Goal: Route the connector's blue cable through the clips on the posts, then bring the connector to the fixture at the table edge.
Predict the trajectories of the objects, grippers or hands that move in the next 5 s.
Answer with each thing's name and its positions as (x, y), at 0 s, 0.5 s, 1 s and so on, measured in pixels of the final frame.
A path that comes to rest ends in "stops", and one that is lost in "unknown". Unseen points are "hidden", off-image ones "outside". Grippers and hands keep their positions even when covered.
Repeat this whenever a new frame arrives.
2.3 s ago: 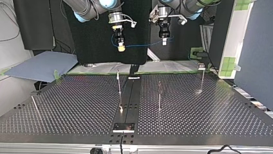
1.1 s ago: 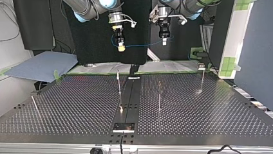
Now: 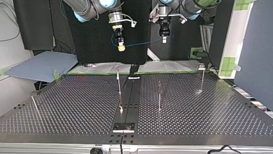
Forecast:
blue cable with connector: (140, 43) (141, 44) (141, 45) (141, 48) (143, 57) (144, 65) (143, 69) (143, 75) (142, 79) (142, 82) (143, 83)
robot's left gripper: (164, 42) (164, 42) (164, 42) (163, 48) (167, 58) (171, 61) (172, 67) (173, 73) (175, 80) (177, 83) (178, 88)
robot's right gripper: (122, 49) (121, 50) (121, 51) (124, 53) (126, 66) (124, 72) (123, 76) (120, 81) (118, 85) (114, 86) (115, 87)

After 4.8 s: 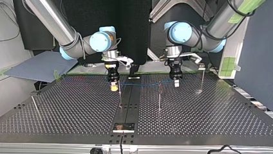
blue cable with connector: (143, 83) (144, 83) (143, 83) (142, 84) (140, 85) (138, 89) (138, 90) (138, 89) (137, 90) (137, 89) (138, 88)
robot's left gripper: (177, 86) (179, 89) (179, 93) (178, 94) (179, 98) (179, 99) (180, 99) (179, 98) (174, 91) (172, 86) (168, 77)
robot's right gripper: (115, 87) (115, 87) (113, 88) (110, 89) (106, 91) (101, 94) stops

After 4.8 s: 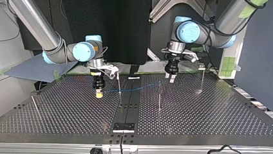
robot's left gripper: (170, 79) (168, 78) (169, 75) (168, 76) (169, 77) (169, 77) (167, 76) (168, 69) (164, 69) (158, 73) (146, 73)

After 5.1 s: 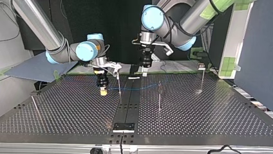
blue cable with connector: (140, 87) (140, 87) (140, 87) (140, 87) (140, 87) (141, 88) (141, 88) (140, 88) (140, 83) (140, 78) (139, 76)
robot's left gripper: (144, 74) (145, 84) (143, 86) (144, 87) (146, 92) (150, 93) (150, 93) (149, 93) (147, 87) (144, 80) (143, 76)
robot's right gripper: (105, 91) (105, 91) (105, 91) (104, 91) (105, 91) (105, 90) (105, 90) (105, 90) (105, 87) (105, 82) (104, 78)

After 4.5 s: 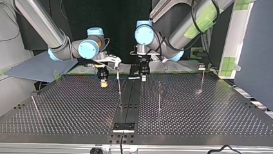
blue cable with connector: (140, 78) (139, 76) (138, 74) (138, 72) (136, 72) (135, 72) (134, 73) (133, 73) (132, 74) stops
robot's left gripper: (144, 80) (143, 76) (141, 73) (139, 69) (137, 69) (137, 70) (135, 69) (133, 69) (133, 70) (132, 70) (131, 73)
robot's right gripper: (105, 82) (104, 78) (103, 72) (102, 71) (101, 71) (98, 71) (96, 72) (95, 72) (94, 72) stops

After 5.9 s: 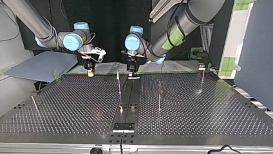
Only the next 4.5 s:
robot's left gripper: (131, 76) (130, 78) (131, 80) (130, 79) (124, 75) (127, 72) (126, 72) (122, 67) stops

